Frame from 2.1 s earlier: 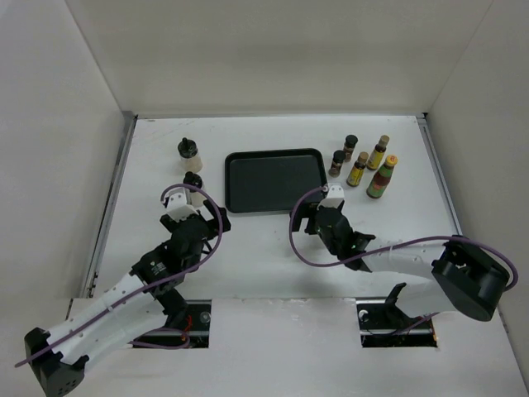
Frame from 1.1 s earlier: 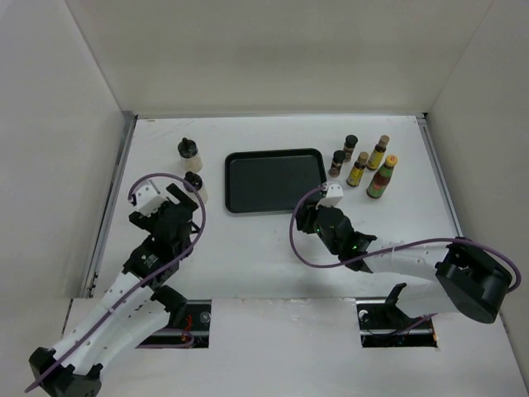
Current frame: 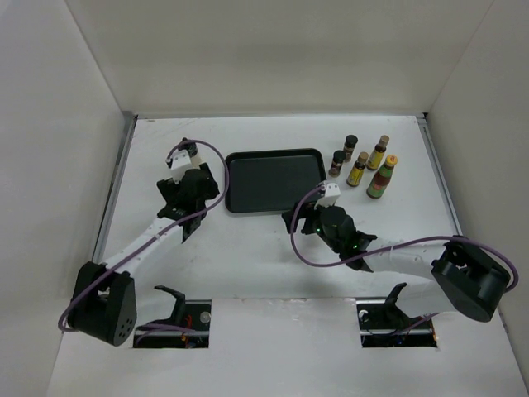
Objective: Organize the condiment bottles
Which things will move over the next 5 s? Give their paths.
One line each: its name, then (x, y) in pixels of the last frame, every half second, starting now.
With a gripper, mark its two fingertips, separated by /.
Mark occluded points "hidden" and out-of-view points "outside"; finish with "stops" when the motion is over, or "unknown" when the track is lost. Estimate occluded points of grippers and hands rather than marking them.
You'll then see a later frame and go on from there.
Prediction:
robot's left gripper: (177, 194)/(206, 183) (183, 183)/(208, 175) (186, 182)/(202, 176) (211, 158)/(229, 154) (235, 153)/(251, 151) (229, 150)/(256, 145) (184, 151)/(211, 139) (176, 152)/(201, 142) (177, 151)/(197, 144) (174, 147)/(192, 140) (248, 112)/(268, 109)
robot's right gripper: (283, 214)/(305, 210) (279, 216)/(301, 211) (279, 217)/(299, 212) (282, 217)/(302, 212) (284, 214)/(305, 210) (284, 214)/(305, 210) (284, 215)/(305, 211) (283, 217)/(305, 212) (283, 217)/(305, 213) (284, 216)/(305, 212) (294, 209)/(306, 207)

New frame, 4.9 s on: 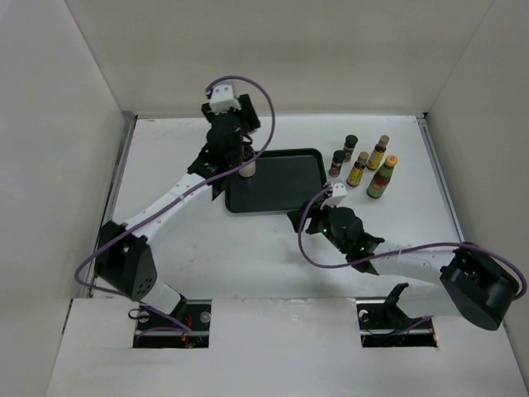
red sauce bottle with green label: (381, 177) (381, 177) (381, 177) (381, 177) (381, 177) (381, 177) (382, 176) (387, 174) (345, 153) (311, 150) (304, 146)
robot's left gripper: (229, 109)/(249, 104) (266, 145)/(284, 146) (265, 148)/(282, 149) (266, 134)/(296, 135) (216, 184)/(242, 179) (190, 210)/(213, 198) (184, 214)/(207, 199) (187, 213)/(210, 199) (190, 212)/(213, 198) stops
robot's right gripper: (289, 212)/(305, 209) (322, 198)/(331, 198) (320, 200)/(335, 201) (329, 194)/(342, 195) (371, 152)/(397, 163) (391, 151)/(417, 163) (385, 157)/(399, 163) (396, 161)/(407, 165) (354, 110)/(366, 112) (304, 127)/(315, 126) (303, 126)/(313, 125)

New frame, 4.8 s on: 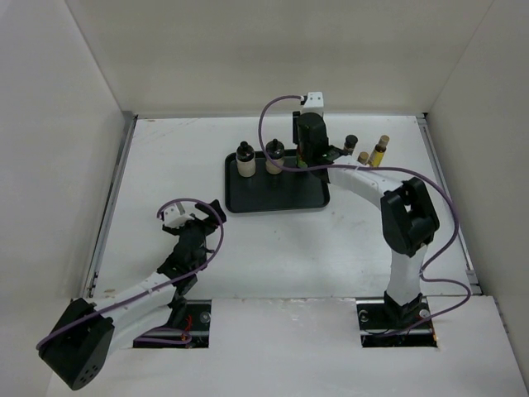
small yellow-label bottle: (357, 170) (357, 170) (357, 170) hidden (357, 170) (357, 170) (357, 170) (357, 170) (355, 169) (311, 155) hidden
robot's left gripper: (192, 213)/(216, 200) (194, 214)/(217, 201) (196, 215)/(219, 202) (212, 204)/(238, 196) (287, 172)/(301, 173) (335, 156)/(356, 162) (350, 160)/(370, 168) (359, 157)/(371, 162) (357, 158)/(364, 162) (315, 132)/(324, 135) (225, 171)/(234, 170)
robot's right gripper: (301, 125)/(311, 125) (305, 122)/(315, 122) (302, 125)/(314, 125) (317, 116)/(333, 118) (377, 201)/(383, 206) (364, 215)/(373, 224) (358, 217)/(366, 224) (356, 216)/(365, 224) (353, 217)/(362, 224) (350, 217)/(359, 223) (349, 214)/(359, 221)

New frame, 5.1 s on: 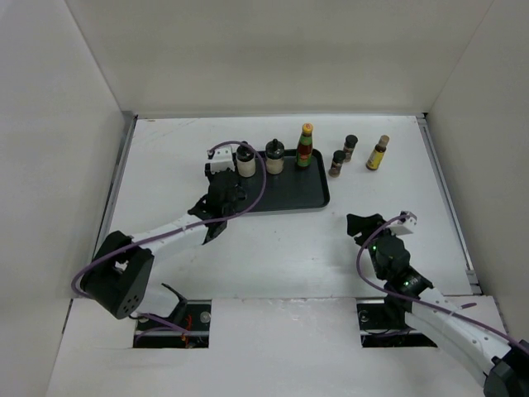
black-capped spice jar: (336, 163) (336, 163) (336, 163) (336, 163) (336, 163) (336, 163) (298, 174) (271, 183) (265, 187) stops
robot's left gripper: (223, 171)/(231, 170) (234, 176)/(242, 175) (230, 180)/(259, 178) (200, 187)/(229, 178) (181, 211)/(205, 194) stops
robot's right gripper: (348, 215)/(359, 221) (347, 214)/(358, 221) (345, 213)/(358, 219) (333, 161)/(355, 167) (331, 152)/(352, 157) (335, 153)/(346, 156) (294, 162)/(306, 162) (263, 178)/(275, 176) (256, 183)/(275, 180) (310, 147)/(333, 150) (342, 133)/(362, 139)

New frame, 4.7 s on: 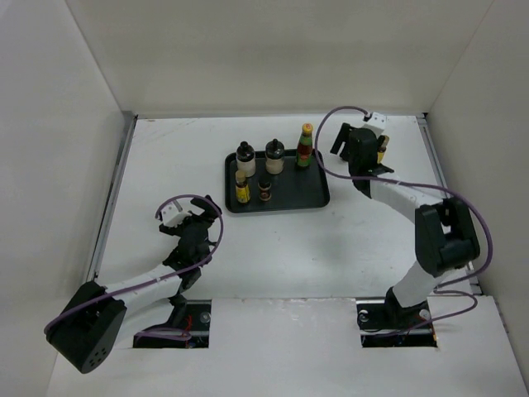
black-capped spice jar: (349, 148) (349, 148) (335, 156) (303, 174) (288, 186) stops
small yellow-label bottle: (378, 153) (378, 153) (378, 153) (378, 153) (378, 153) (378, 153) (378, 153) (357, 158) (329, 164) (311, 178) (311, 180)
robot's right gripper: (339, 140)/(360, 147) (340, 131)/(360, 137) (350, 146)/(361, 149) (293, 166)/(305, 166) (279, 176)/(297, 176) (318, 140)/(343, 145) (376, 124)/(399, 132) (381, 139)/(390, 142) (344, 144)/(353, 146) (310, 164)/(319, 164) (300, 166)/(325, 165)

